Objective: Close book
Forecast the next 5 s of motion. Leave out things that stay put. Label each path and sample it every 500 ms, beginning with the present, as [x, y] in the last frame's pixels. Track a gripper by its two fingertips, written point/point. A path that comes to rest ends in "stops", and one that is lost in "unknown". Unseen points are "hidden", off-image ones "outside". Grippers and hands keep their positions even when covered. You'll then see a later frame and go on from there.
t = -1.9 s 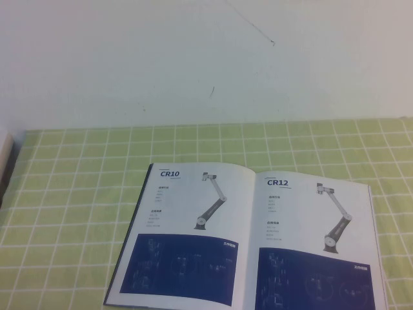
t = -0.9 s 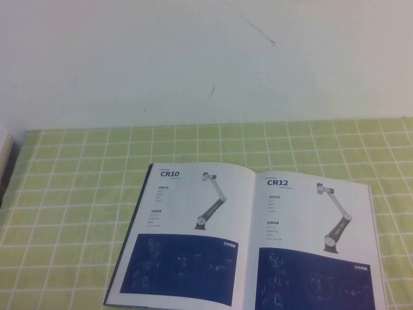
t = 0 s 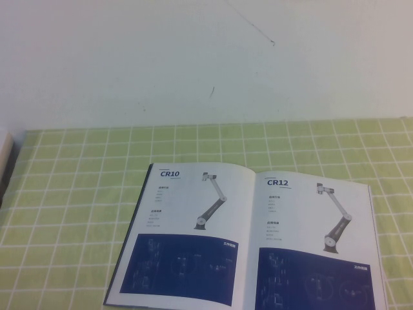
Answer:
left gripper: outside outside outside outside outside outside [129, 216]/[125, 225] [147, 221]/[143, 229] [196, 218]/[192, 226] [235, 209]/[231, 218] [187, 211]/[183, 220]
right gripper: outside outside outside outside outside outside [345, 278]/[339, 268] [341, 281]/[335, 270] [338, 281]/[333, 272] stops

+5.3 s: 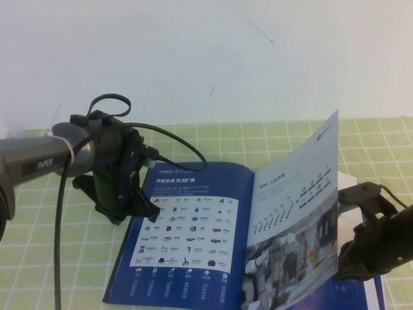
robot catalog book: [252, 234] [267, 231] [307, 229] [311, 236] [314, 243] stops
left gripper: [159, 212]/[154, 221] [192, 218]/[187, 227] [260, 225]/[256, 234] [270, 195]/[263, 208] [203, 182]/[195, 194] [110, 187]/[107, 200] [52, 246]/[60, 252] [54, 266]/[61, 272] outside outside outside

